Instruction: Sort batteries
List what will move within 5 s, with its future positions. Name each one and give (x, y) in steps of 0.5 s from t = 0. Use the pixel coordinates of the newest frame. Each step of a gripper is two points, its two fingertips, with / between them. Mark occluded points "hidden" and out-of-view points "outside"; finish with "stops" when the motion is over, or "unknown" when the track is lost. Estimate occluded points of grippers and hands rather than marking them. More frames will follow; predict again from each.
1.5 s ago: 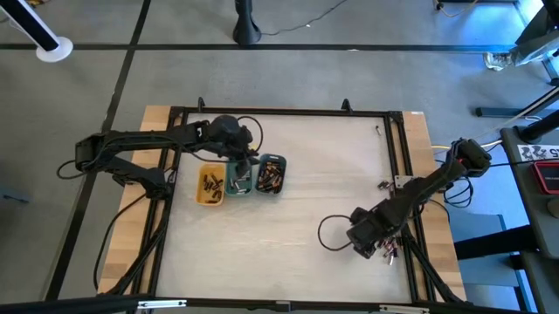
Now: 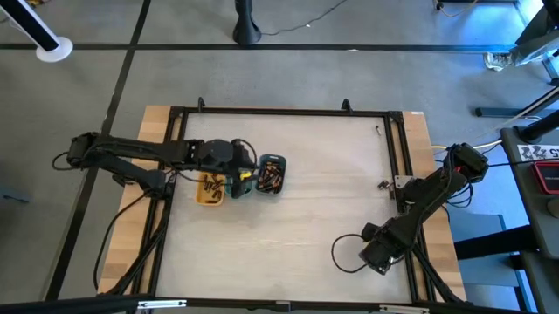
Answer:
robot's left gripper: (259, 167)/(260, 176) (258, 167)/(260, 175) (259, 166)/(261, 174) (259, 164)/(261, 171) (259, 164)/(261, 171) (258, 163)/(260, 171) (242, 154)/(245, 161) (237, 157)/(238, 164) (237, 162)/(238, 169) (236, 156)/(238, 162) (233, 146)/(237, 149)
robot's right gripper: (383, 262)/(394, 244) (381, 260)/(393, 244) (377, 254)/(386, 237) (380, 252)/(389, 235) (377, 254)/(386, 237) (380, 251)/(386, 240) (349, 244)/(355, 232) (279, 184)/(284, 176) (266, 174)/(273, 165) (273, 174)/(279, 161) (298, 169)/(300, 153)

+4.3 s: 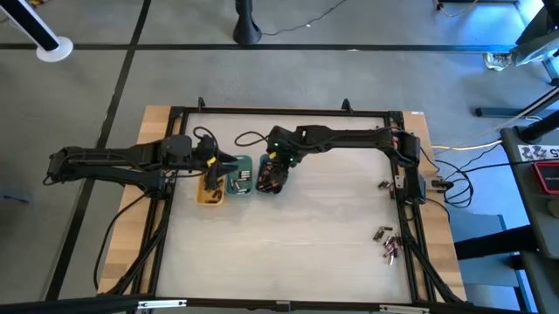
robot's left gripper: (237, 160)/(238, 167) (234, 150)/(238, 155) (239, 145)/(243, 148) (243, 143)/(248, 146) (246, 147)/(249, 152) (245, 143)/(248, 147) (246, 141)/(249, 144) (248, 149)/(251, 154) stops
robot's right gripper: (273, 175)/(279, 163) (285, 168)/(289, 154) (312, 164)/(313, 149) (323, 153)/(329, 139) (327, 136)/(339, 128) (340, 145)/(353, 136) (348, 171)/(359, 162) (352, 191)/(361, 179) (362, 212)/(372, 199) (391, 225)/(398, 210) (389, 233)/(394, 218)

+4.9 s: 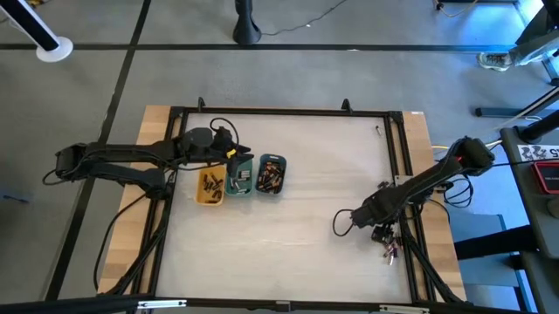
robot's left gripper: (251, 150)/(254, 155) (251, 150)/(254, 155) (251, 150)/(254, 155) (248, 147)/(250, 152) (245, 156)/(245, 162) (237, 158)/(236, 166) (248, 153)/(247, 158) (261, 148)/(262, 151) (269, 151)/(270, 153) stops
robot's right gripper: (388, 234)/(393, 218) (387, 234)/(392, 218) (387, 228)/(388, 225) (388, 225)/(388, 224) (364, 207)/(365, 206) (306, 183)/(307, 182) (271, 175)/(272, 174) (267, 171)/(267, 170) (268, 166)/(268, 166) (268, 161)/(268, 160) (266, 159)/(266, 159)

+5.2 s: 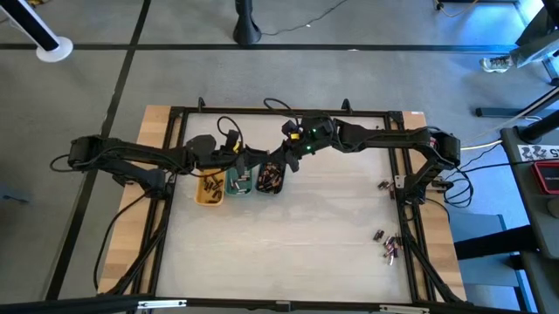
thin black and copper battery: (267, 158) (268, 158) (268, 157) (268, 157) (268, 155) hidden hidden (216, 179) stops
robot's left gripper: (269, 153)/(270, 156) (269, 151)/(270, 154) (271, 152)/(271, 154) (271, 153)/(271, 153) (271, 153)/(271, 154) (251, 155)/(252, 155) (214, 171)/(215, 171) (212, 170)/(218, 171) (233, 157)/(237, 160) (234, 148)/(238, 151) (235, 147)/(239, 150)
robot's right gripper: (266, 159)/(266, 159) (266, 160)/(266, 159) (266, 159)/(266, 159) (266, 160)/(266, 159) (266, 160)/(267, 156) (275, 152)/(278, 147) (276, 151)/(279, 145) (277, 151)/(280, 145) (293, 146)/(299, 143) (349, 131)/(361, 128) (367, 131)/(378, 126)

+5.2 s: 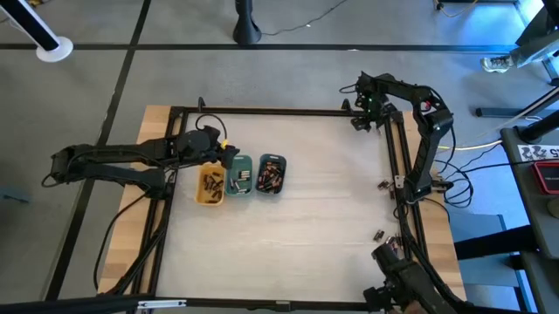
robot's right gripper: (367, 132)/(376, 129) (368, 130)/(375, 127) (355, 141)/(361, 139) (354, 167)/(360, 162) (365, 212)/(372, 206) (376, 235)/(386, 225) (372, 238)/(384, 224) (373, 240)/(384, 227) (372, 244)/(383, 230) (377, 245)/(386, 235) (375, 243)/(382, 235)

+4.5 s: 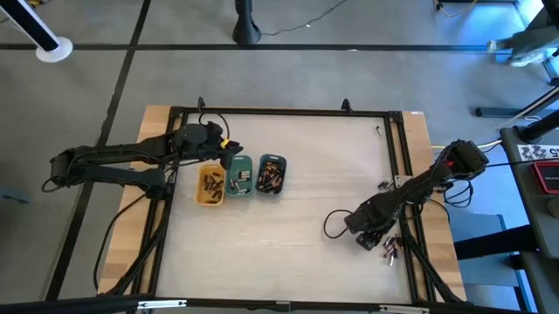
robot's right gripper: (377, 245)/(386, 235) (375, 243)/(382, 235) (373, 241)/(381, 234) (371, 239)/(378, 233) (368, 237)/(374, 231) (366, 236)/(371, 231) (341, 218)/(347, 216) (331, 204)/(338, 204) (331, 205)/(332, 205) (314, 194)/(315, 194) (288, 170)/(288, 170)

